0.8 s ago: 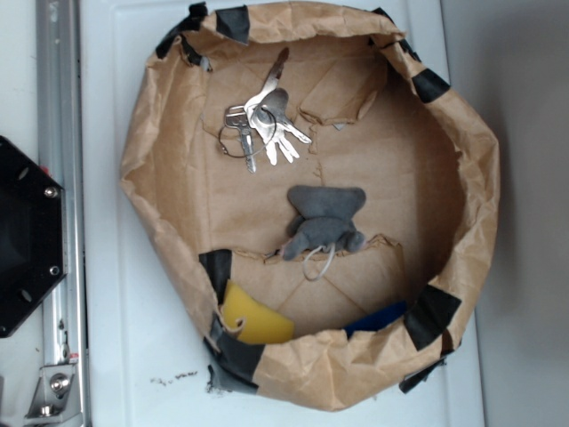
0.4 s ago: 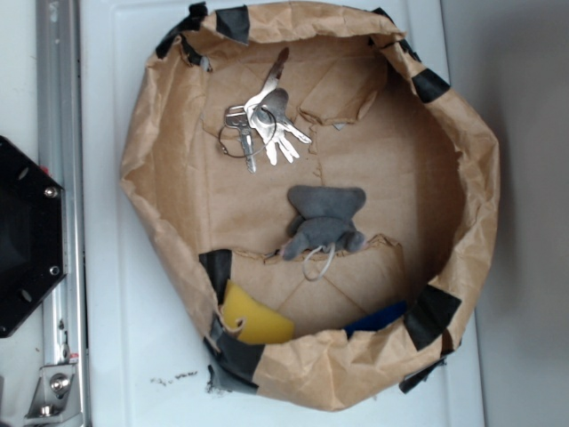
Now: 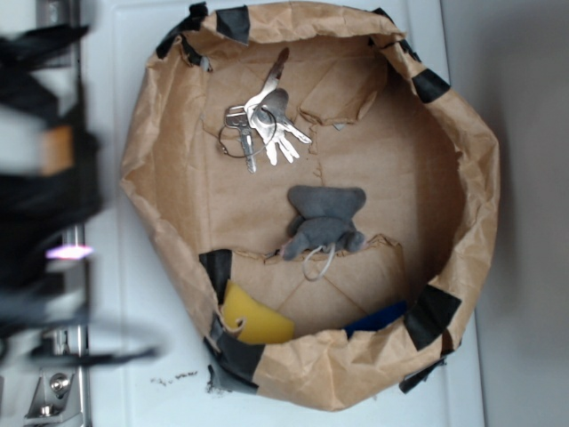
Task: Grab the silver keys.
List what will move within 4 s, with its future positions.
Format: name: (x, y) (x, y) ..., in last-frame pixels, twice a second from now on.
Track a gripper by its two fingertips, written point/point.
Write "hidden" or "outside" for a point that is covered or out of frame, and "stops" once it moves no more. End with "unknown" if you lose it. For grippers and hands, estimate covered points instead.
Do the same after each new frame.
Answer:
silver keys on a ring: (264, 120) (264, 120) hidden hidden (264, 120) hidden hidden (291, 121) (284, 123)
robot's right gripper: (80, 136)/(84, 270) (124, 117)/(131, 246) (244, 116)/(269, 222) (280, 108)/(294, 199) (265, 111)/(269, 191) (252, 124)/(249, 198) (248, 130)/(249, 180) (239, 148)/(239, 169) (234, 136)/(237, 157)

